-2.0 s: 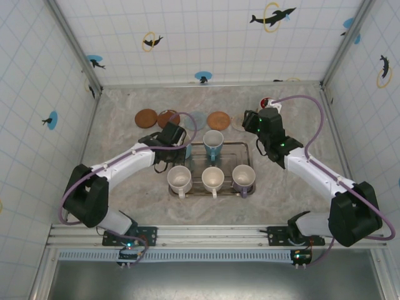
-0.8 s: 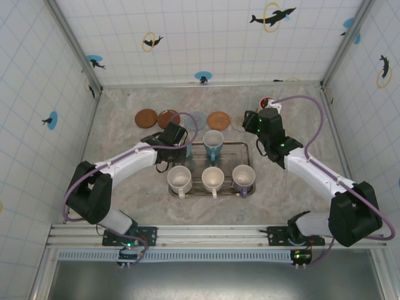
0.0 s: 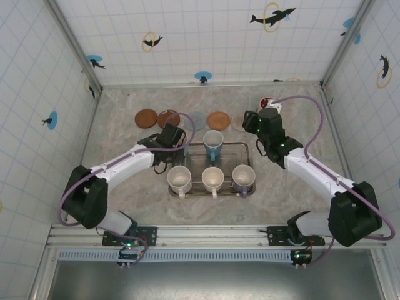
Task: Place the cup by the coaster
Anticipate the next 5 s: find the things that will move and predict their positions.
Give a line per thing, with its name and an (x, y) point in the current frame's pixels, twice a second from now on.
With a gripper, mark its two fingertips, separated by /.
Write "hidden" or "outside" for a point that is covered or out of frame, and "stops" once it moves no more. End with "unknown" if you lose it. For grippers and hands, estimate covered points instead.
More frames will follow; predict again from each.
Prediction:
light blue mug: (179, 142) (178, 133) (169, 115) (152, 105) hidden hidden hidden hidden hidden hidden hidden
robot's left gripper: (175, 154)/(177, 154) (174, 147)/(177, 147) (168, 129)/(171, 129) (152, 114)/(154, 114) (145, 117)/(148, 117) stops

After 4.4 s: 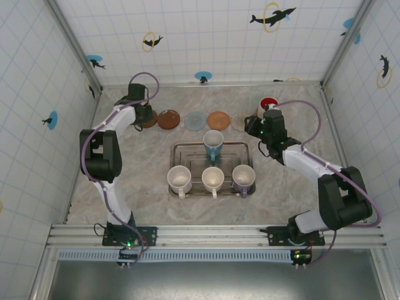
robot's left gripper: (143, 118)/(146, 118) (143, 118)/(146, 117) (141, 117)/(148, 116) (147, 109)/(158, 108) (165, 119)/(179, 119) (158, 120)/(176, 121) (155, 117)/(174, 118) (154, 118)/(174, 119) (158, 118)/(178, 121) (171, 122)/(188, 129) (171, 122)/(187, 129)
robot's right gripper: (246, 119)/(256, 123) (246, 119)/(256, 123) (245, 117)/(256, 122) (240, 116)/(251, 120) (235, 118)/(249, 121) (222, 135)/(239, 134) (214, 146)/(231, 144) (210, 153)/(226, 151) (208, 156)/(223, 154) (209, 159)/(223, 157) (211, 157)/(220, 155)

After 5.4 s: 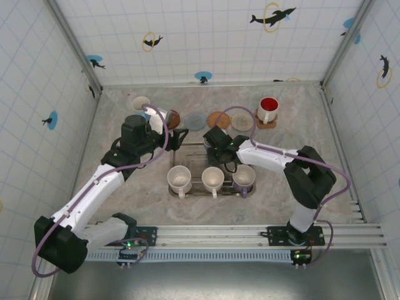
blue patterned mug: (213, 144) (214, 144) (216, 143) (221, 137) (232, 125) (241, 116) (246, 108) hidden hidden hidden hidden
robot's right gripper: (213, 157)/(219, 156) (215, 156)/(218, 155) (217, 156)/(220, 155) (221, 151)/(224, 151) (231, 140)/(234, 140) (243, 125)/(246, 125) (244, 117)/(247, 117) (242, 119)/(245, 120) stops

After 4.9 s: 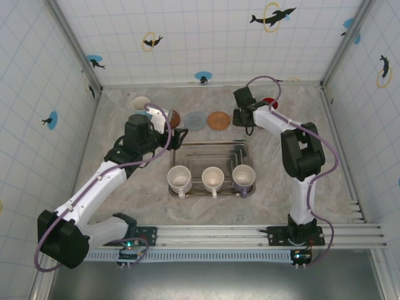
robot's left gripper: (170, 124)/(187, 131) (170, 124)/(187, 131) (170, 124)/(187, 131) (170, 124)/(187, 131) (170, 125)/(186, 131) (168, 124)/(185, 128) (156, 127)/(173, 126) (159, 146)/(174, 146) (165, 172)/(180, 175) (171, 190)/(186, 194) (171, 193)/(185, 195)
robot's right gripper: (241, 120)/(244, 120) (241, 120)/(244, 120) (240, 118)/(246, 118) (240, 118)/(248, 118) (247, 119)/(255, 121) (245, 108)/(255, 112) (246, 116)/(255, 119) stops

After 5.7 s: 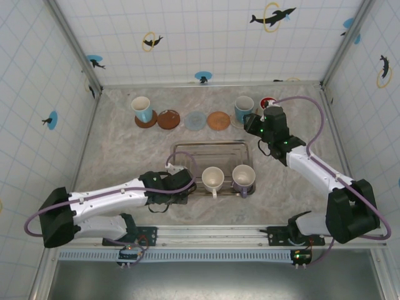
white mug: (179, 181) (179, 180) (179, 179) (179, 176) (176, 164) (173, 152) (170, 128) (167, 111) stops
robot's left gripper: (171, 193)/(185, 194) (173, 192)/(183, 193) (177, 191)/(181, 192) (176, 190)/(180, 190) (175, 183)/(178, 183) (171, 165)/(175, 165) (170, 139)/(173, 139) (166, 120)/(169, 120) (165, 113)/(168, 113) (165, 116)/(168, 116) (165, 118)/(168, 118)

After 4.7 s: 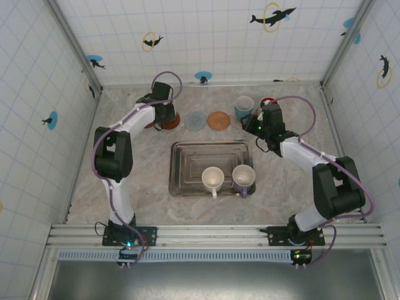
robot's left gripper: (165, 116)/(168, 116) (165, 118)/(168, 118) (165, 119)/(168, 118) (165, 119)/(169, 118) (165, 120)/(169, 120) (161, 121)/(171, 120) (157, 115)/(168, 112) (164, 119)/(174, 118) (165, 122)/(176, 123) stops
robot's right gripper: (241, 119)/(249, 122) (241, 119)/(248, 123) (241, 119)/(248, 123) (241, 119)/(248, 122) (241, 119)/(247, 122) (240, 119)/(247, 123) (241, 120)/(250, 124) (243, 123)/(255, 125) (240, 149)/(253, 148) (242, 176)/(255, 175) (241, 191)/(255, 191)

